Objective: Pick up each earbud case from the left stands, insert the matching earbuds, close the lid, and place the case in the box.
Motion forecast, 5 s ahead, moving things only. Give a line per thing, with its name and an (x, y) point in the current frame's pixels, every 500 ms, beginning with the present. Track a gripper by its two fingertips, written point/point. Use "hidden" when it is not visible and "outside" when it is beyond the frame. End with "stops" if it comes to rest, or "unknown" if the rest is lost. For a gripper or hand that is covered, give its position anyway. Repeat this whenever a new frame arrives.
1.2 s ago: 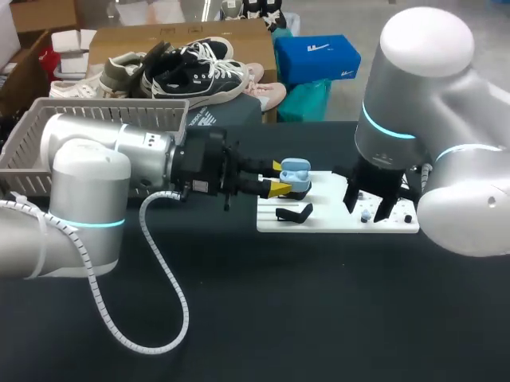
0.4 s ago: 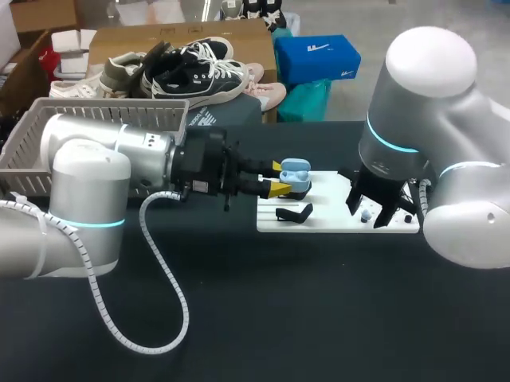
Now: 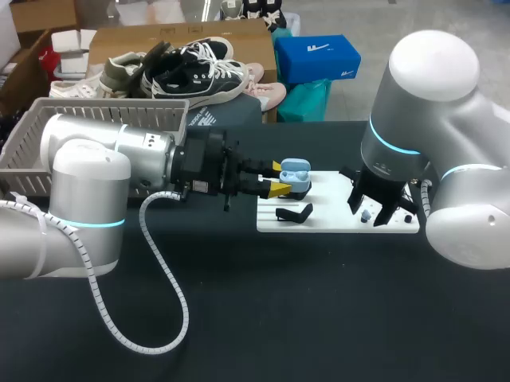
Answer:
light blue earbud: (366, 215) (366, 215) (366, 214) (367, 214) (381, 187) (354, 151) (318, 156) (295, 160) (290, 163) stops
robot's right gripper: (359, 213)/(376, 223) (359, 214)/(374, 222) (363, 216)/(370, 220) (365, 213)/(372, 217) (379, 188)/(386, 193) (351, 152)/(360, 154) (310, 157)/(319, 156) (288, 162)/(297, 161) (286, 162)/(294, 161) (287, 166)/(295, 165) (286, 168)/(295, 167)

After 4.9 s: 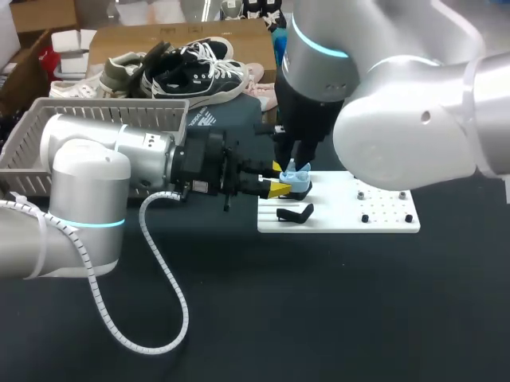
light blue earbud case: (295, 177) (295, 177) (295, 177) (294, 177) (294, 177) (295, 177) (295, 177) (295, 178) (294, 180) (248, 166) (202, 152)
robot's left gripper: (290, 176)/(289, 187) (290, 176)/(289, 187) (290, 176)/(289, 187) (290, 176)/(289, 187) (290, 176)/(289, 187) (290, 176)/(289, 187) (290, 176)/(289, 187) (290, 176)/(289, 187) (290, 176)/(289, 187) (256, 162)/(256, 172) (194, 150)/(197, 160)
robot's right gripper: (286, 168)/(295, 167) (285, 169)/(294, 168) (285, 171)/(293, 170) (272, 171)/(300, 169) (284, 145)/(336, 149) (300, 149)/(351, 155) (303, 157)/(354, 163) (303, 163)/(354, 169) (304, 150)/(355, 159) (321, 153)/(373, 166) (321, 153)/(372, 166)

